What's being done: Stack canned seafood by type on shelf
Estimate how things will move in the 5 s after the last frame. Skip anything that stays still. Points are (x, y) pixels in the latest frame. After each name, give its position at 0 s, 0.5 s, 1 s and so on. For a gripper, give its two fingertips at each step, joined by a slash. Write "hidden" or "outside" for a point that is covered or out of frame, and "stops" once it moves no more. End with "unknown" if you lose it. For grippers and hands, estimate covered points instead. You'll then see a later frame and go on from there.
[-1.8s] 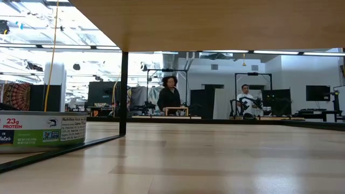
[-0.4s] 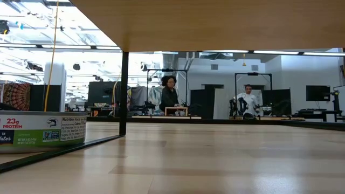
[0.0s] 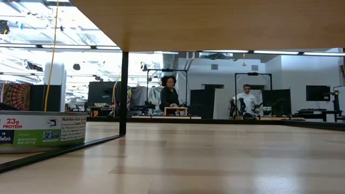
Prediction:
robot's left gripper: outside outside outside outside outside outside outside outside outside (128, 7)/outside (109, 35)/(104, 28)
robot's right gripper: outside outside outside outside outside outside outside outside (223, 37)/(225, 45) (208, 62)/(213, 68) (208, 65)/(212, 70)

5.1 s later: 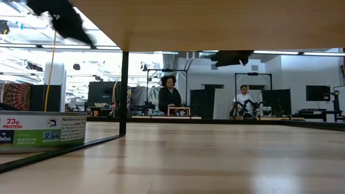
green-label tuna can: (32, 132) (32, 132) (44, 131) (93, 124) stops
green-label tuna can: hidden hidden hidden (49, 123) (58, 122) (58, 122) (86, 121) (124, 121) stops
green-label tuna can: hidden hidden hidden (2, 122) (2, 122) (5, 122) (38, 121) (78, 120) hidden hidden hidden
robot's left gripper: (95, 44)/(85, 28) (15, 77)/outside (5, 118)/outside (72, 75)/(77, 86) outside outside (51, 95)/(41, 113) (59, 68)/(57, 79) (93, 68)/(99, 71) (100, 97)/(102, 100) (87, 103)/(85, 110)
robot's right gripper: (207, 64)/(212, 68) (209, 64)/(213, 68) (208, 61)/(213, 66) (206, 60)/(211, 64) (207, 63)/(212, 67) (207, 62)/(211, 67) (206, 61)/(210, 66) (206, 61)/(210, 66) (204, 61)/(206, 68) (207, 71)/(211, 76) (206, 68)/(209, 73)

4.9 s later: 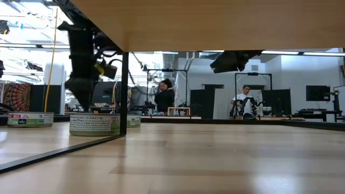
green-label tuna can: hidden hidden hidden hidden (95, 107) (96, 107) (96, 107) (95, 107) (91, 107) (93, 94) (104, 73)
robot's left gripper: (89, 103)/(86, 108) (86, 110)/(84, 116) (82, 119)/(82, 120) (81, 117)/(81, 117) (83, 91)/(82, 91) (102, 82)/(82, 86) (102, 98)/(82, 99) (106, 94)/(85, 94) (102, 101)/(84, 102) (89, 100)/(79, 101) (125, 43)/(123, 40)
robot's right gripper: (207, 70)/(210, 74) (204, 65)/(207, 70) (204, 64)/(207, 69) (204, 63)/(206, 69) (204, 61)/(205, 68) (206, 65)/(207, 71) stops

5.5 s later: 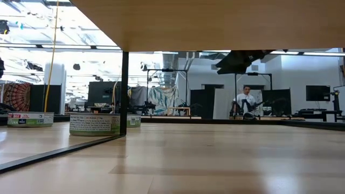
robot's left gripper: outside outside outside outside outside outside outside outside (137, 16)/outside (95, 51)/(90, 39) (56, 80)/(49, 86)

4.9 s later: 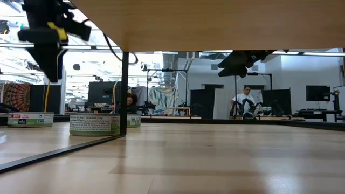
green-label tuna can: (31, 120) (31, 120) (31, 120) (31, 120) (30, 120) (33, 120) (32, 113) (38, 108) (43, 108) stops
robot's left gripper: (58, 78)/(54, 81) (56, 77)/(52, 84) (30, 98)/(24, 108) (27, 107)/(19, 119) (22, 116)/(19, 119) (27, 113)/(27, 113) (21, 117)/(21, 117) (18, 109)/(18, 109) (51, 79)/(48, 81) (57, 84)/(49, 87) (47, 100)/(39, 103)

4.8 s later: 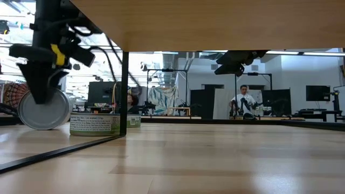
green-label tuna can: (45, 108) (35, 106) (73, 66) hidden hidden hidden hidden hidden hidden hidden hidden
robot's left gripper: (47, 99)/(39, 102) (42, 99)/(36, 100) (73, 61)/(75, 62) outside outside outside outside outside outside outside outside

